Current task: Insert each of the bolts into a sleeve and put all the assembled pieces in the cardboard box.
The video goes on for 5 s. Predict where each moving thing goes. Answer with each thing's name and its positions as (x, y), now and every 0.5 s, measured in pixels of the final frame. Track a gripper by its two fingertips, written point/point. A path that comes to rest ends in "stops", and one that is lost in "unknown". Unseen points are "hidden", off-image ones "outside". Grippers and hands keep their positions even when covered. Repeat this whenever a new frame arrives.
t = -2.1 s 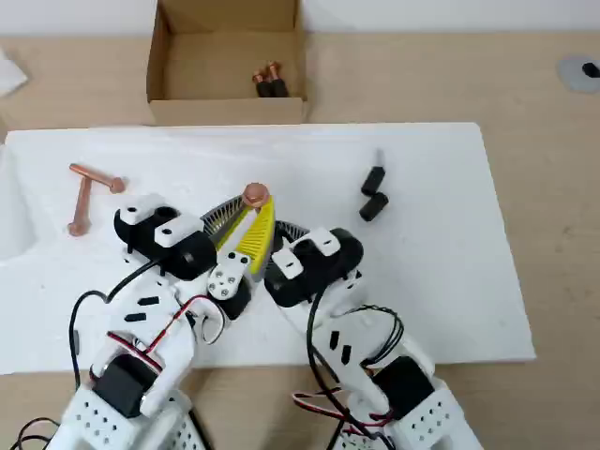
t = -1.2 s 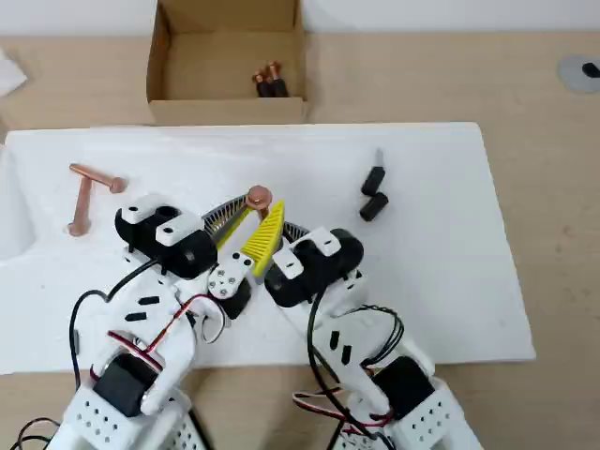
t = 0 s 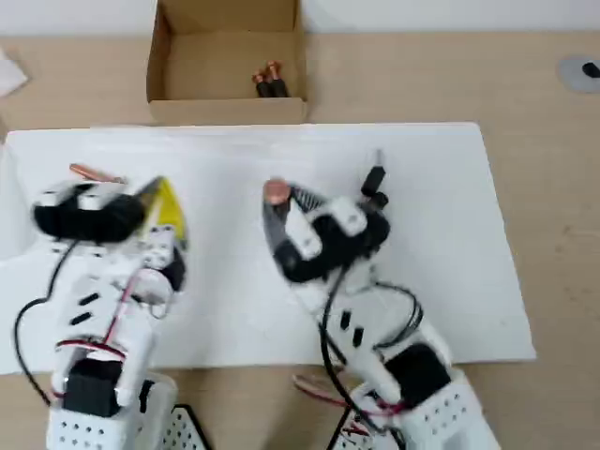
copper bolt: (281, 202) hidden hidden hidden hidden (255, 81) stops
left gripper: (157, 179)/(166, 179) (116, 219)/(131, 219) (114, 231)/(129, 231) (116, 232)/(133, 230) (118, 233)/(137, 229) (73, 201)/(88, 198) (62, 171)/(80, 169) (61, 177)/(81, 173) (61, 183)/(83, 178) (64, 185)/(85, 176) (77, 186)/(96, 178)
right gripper: (267, 201)/(289, 188) (238, 71)/(257, 62) (246, 62)/(264, 54) (245, 75)/(267, 67) (244, 89)/(269, 81) (293, 73)/(317, 64) (382, 98)/(405, 89) (393, 112)/(415, 104) (403, 126)/(425, 120) stops

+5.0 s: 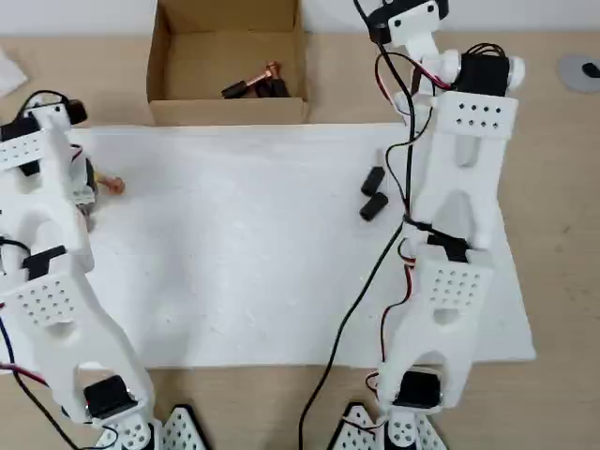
copper bolt: (83, 205) (79, 175) (131, 210) (149, 229) (153, 234) (153, 234) (153, 234) (153, 234) (153, 234) (152, 221) (151, 209)
left gripper: (77, 186)/(96, 178) (76, 166)/(92, 172) (117, 203)/(126, 213) (120, 215)/(136, 224) (123, 227)/(141, 225) (130, 243)/(147, 223) (134, 254)/(150, 219) (131, 258)/(148, 212) (129, 261)/(147, 206) (123, 249)/(139, 197) (119, 234)/(129, 193)
right gripper: (405, 128)/(427, 123) (403, 131)/(425, 126) (403, 131)/(425, 126) (403, 131)/(425, 126) (401, 136)/(423, 130) (396, 143)/(420, 137) (388, 148)/(413, 142) (372, 152)/(401, 142) (357, 155)/(390, 142) (352, 159)/(390, 145) (351, 163)/(392, 148)

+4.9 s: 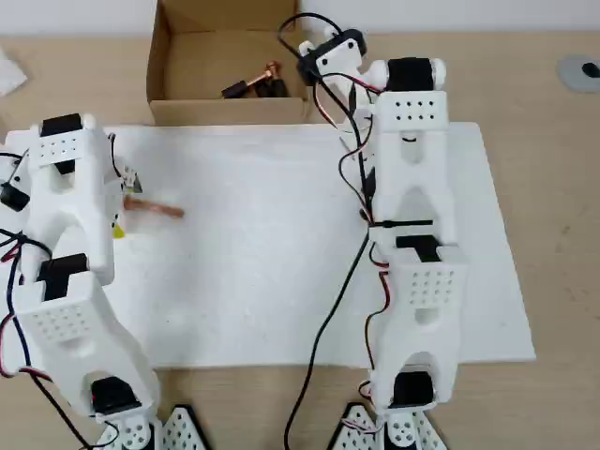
copper bolt: (152, 207) (149, 217) (151, 224) (154, 229) (154, 230) (154, 220) (154, 217) (147, 221) (130, 216) (144, 225) (155, 254)
left gripper: (118, 236)/(130, 190) (120, 225)/(126, 206) (128, 230)/(134, 219) (135, 237)/(142, 227) (125, 244)/(129, 233) (127, 246)/(132, 230) (130, 228)/(139, 211) (127, 221)/(136, 211) (116, 199)/(129, 194) (138, 202)/(155, 202) (149, 235)/(167, 237)
right gripper: (351, 163)/(392, 148) (351, 163)/(392, 148) (350, 164)/(392, 149) (349, 164)/(391, 149) (349, 164)/(391, 149) (349, 164)/(391, 149) (349, 164)/(391, 149) (350, 164)/(392, 150) (354, 165)/(401, 154) (358, 170)/(410, 163) (357, 172)/(408, 165)

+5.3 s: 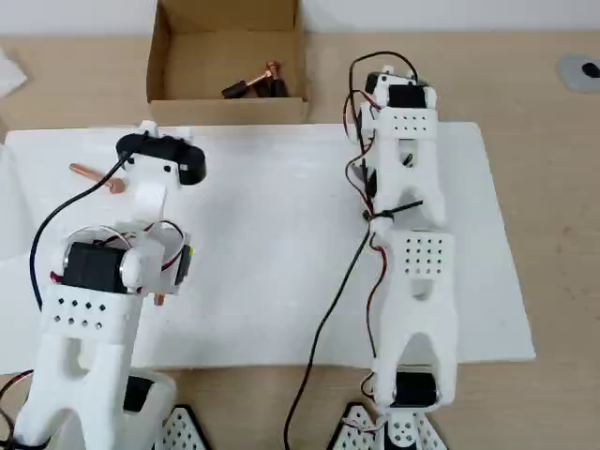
copper bolt: (161, 271) (161, 271) (161, 271) (161, 271) (160, 276) (160, 277) (160, 278) (159, 280) (160, 258) (160, 224) (160, 209)
black sleeve: (374, 182) (377, 184) (372, 184) (369, 185) (368, 187) (367, 189) (370, 191) (363, 190) hidden hidden (376, 207)
left gripper: (156, 255)/(173, 258) (156, 255)/(173, 258) (156, 255)/(173, 258) (156, 255)/(173, 258) (155, 259)/(172, 262) (155, 260)/(172, 262) (154, 261)/(172, 264) (154, 263)/(172, 266) (153, 247)/(173, 250) (148, 217)/(169, 218) (145, 202)/(168, 201)
right gripper: (357, 172)/(407, 166) (371, 174)/(412, 168) (359, 174)/(406, 168) (348, 178)/(392, 170) (349, 188)/(389, 178) (352, 193)/(382, 184) (358, 194)/(381, 187) (353, 193)/(375, 186) (345, 178)/(367, 170) (369, 184)/(393, 175) (373, 204)/(397, 197)

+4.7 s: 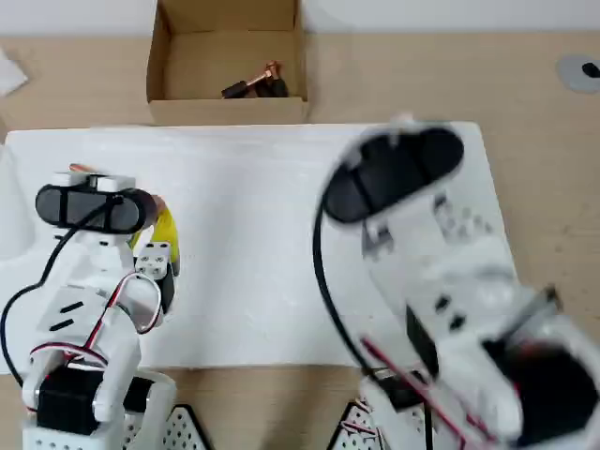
copper bolt: (159, 214) (161, 206) (160, 189) (182, 187) (195, 189) (215, 195) (216, 206) (224, 213) (228, 219) (214, 208) (215, 207)
black sleeve: hidden (376, 207) (293, 201) (255, 204) (241, 210) (239, 219) (240, 222) stops
left gripper: (144, 206)/(165, 206) (146, 200)/(170, 198) (135, 182)/(162, 175) (152, 182)/(183, 174) (163, 186)/(196, 178) (188, 187)/(220, 185) (191, 194)/(221, 194) (201, 200)/(231, 202) (206, 208)/(235, 210) (189, 197)/(218, 197) (191, 196)/(220, 195)
right gripper: (386, 195)/(411, 185) (365, 210)/(388, 204) (284, 206)/(305, 197) (245, 206)/(265, 194) (231, 215)/(251, 199) (229, 224)/(248, 208) (230, 226)/(248, 210) stops

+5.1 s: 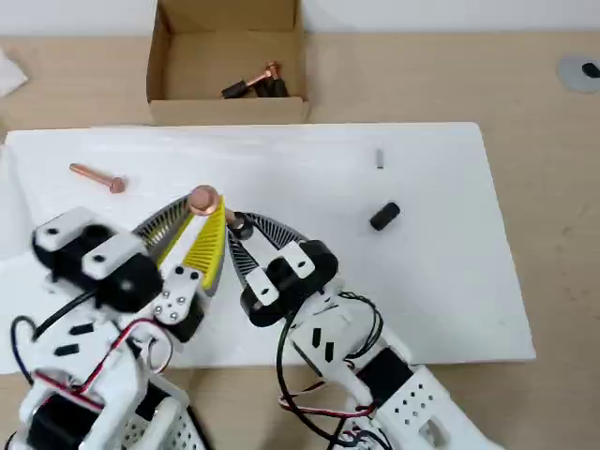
copper bolt: (217, 208) (221, 210) (225, 212) (230, 215) (237, 221) (241, 225) hidden hidden hidden hidden hidden
left gripper: (192, 197)/(222, 196) (198, 199)/(227, 198) (204, 201)/(232, 200) (205, 203)/(234, 203) (191, 203)/(227, 208) (158, 208)/(190, 213) (97, 218)/(110, 217) (108, 226)/(123, 224) (120, 234)/(135, 232) (131, 242)/(148, 240) (109, 206)/(127, 203)
right gripper: (231, 231)/(250, 215) (231, 231)/(250, 215) (232, 231)/(250, 215) (233, 232)/(250, 216) (233, 233)/(252, 215) (250, 193)/(270, 177) (291, 90)/(312, 83) (278, 89)/(300, 82) (265, 89)/(288, 82) (252, 88)/(276, 81) (267, 82)/(291, 74)

